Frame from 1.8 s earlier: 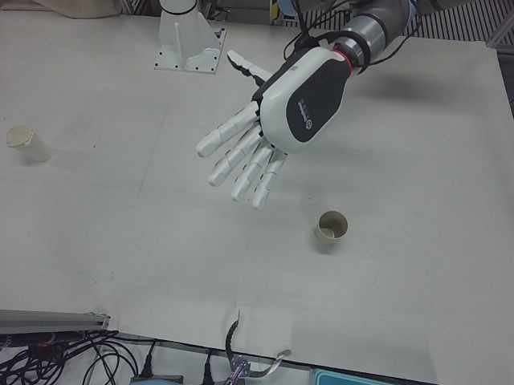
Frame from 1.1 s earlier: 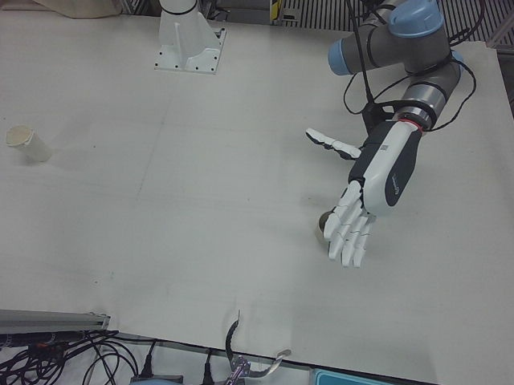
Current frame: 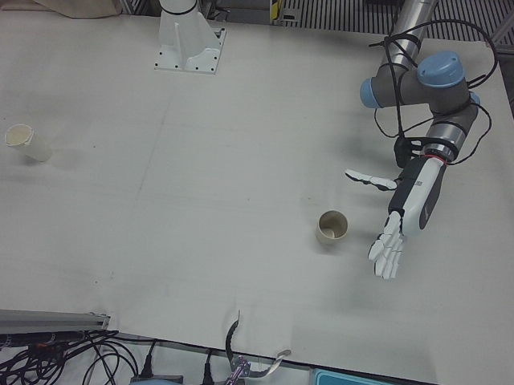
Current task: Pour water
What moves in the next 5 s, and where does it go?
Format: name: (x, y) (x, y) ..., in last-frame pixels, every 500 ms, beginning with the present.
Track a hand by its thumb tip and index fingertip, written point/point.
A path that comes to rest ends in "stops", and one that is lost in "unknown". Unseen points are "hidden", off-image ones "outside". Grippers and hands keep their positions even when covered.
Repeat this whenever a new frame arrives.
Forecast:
beige cup: (331, 227) (331, 227) (331, 227) (330, 226) (329, 225) (328, 224) (328, 223) (334, 218) (341, 212) (346, 204) (352, 197)
right robot hand: (346, 172)/(370, 257) (340, 179)/(355, 257) (335, 186)/(341, 257) (328, 191)/(328, 257) (323, 195)/(320, 253) (322, 202)/(317, 246) (322, 209)/(315, 238) (327, 207)/(321, 232) (332, 202)/(328, 225) (334, 193)/(332, 218) (335, 185)/(337, 210)

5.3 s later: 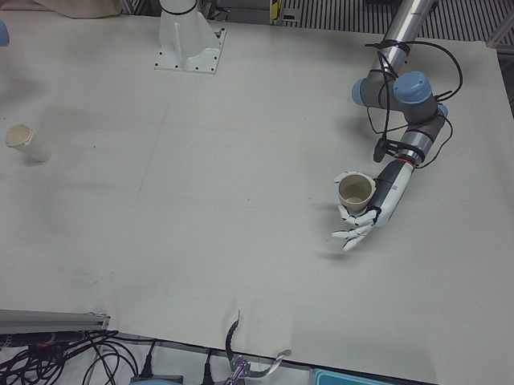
beige cup: (355, 193) (362, 193) (368, 192) (369, 192) (370, 193) (371, 193) (371, 194) (372, 194) (371, 193) (367, 191) (363, 188)
white paper cup: (29, 144) (29, 144) (29, 144) (29, 144) (29, 144) (29, 144) (29, 144) (29, 144) (25, 144) (13, 147) (1, 149)
right robot hand: (336, 180)/(339, 206) (342, 171)/(346, 206) (348, 163)/(353, 205) (348, 163)/(354, 207) (349, 164)/(355, 207) (350, 164)/(356, 207) (350, 164)/(356, 207) (351, 164)/(356, 207) (350, 163)/(355, 206) (346, 160)/(352, 204) (343, 157)/(349, 201)
left robot hand: outside outside outside outside outside (31, 119)/(4, 176) (35, 120)/(8, 173) (41, 122)/(14, 170) (39, 124)/(16, 167) (22, 129)/(8, 164) (5, 133)/(0, 161)

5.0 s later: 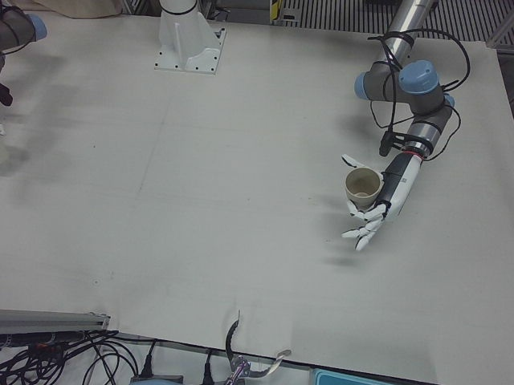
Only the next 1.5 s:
beige cup: (363, 188) (263, 181) (187, 163) (135, 140)
right robot hand: (343, 156)/(349, 201) (258, 149)/(248, 193) (192, 132)/(171, 174) (146, 112)/(120, 151)

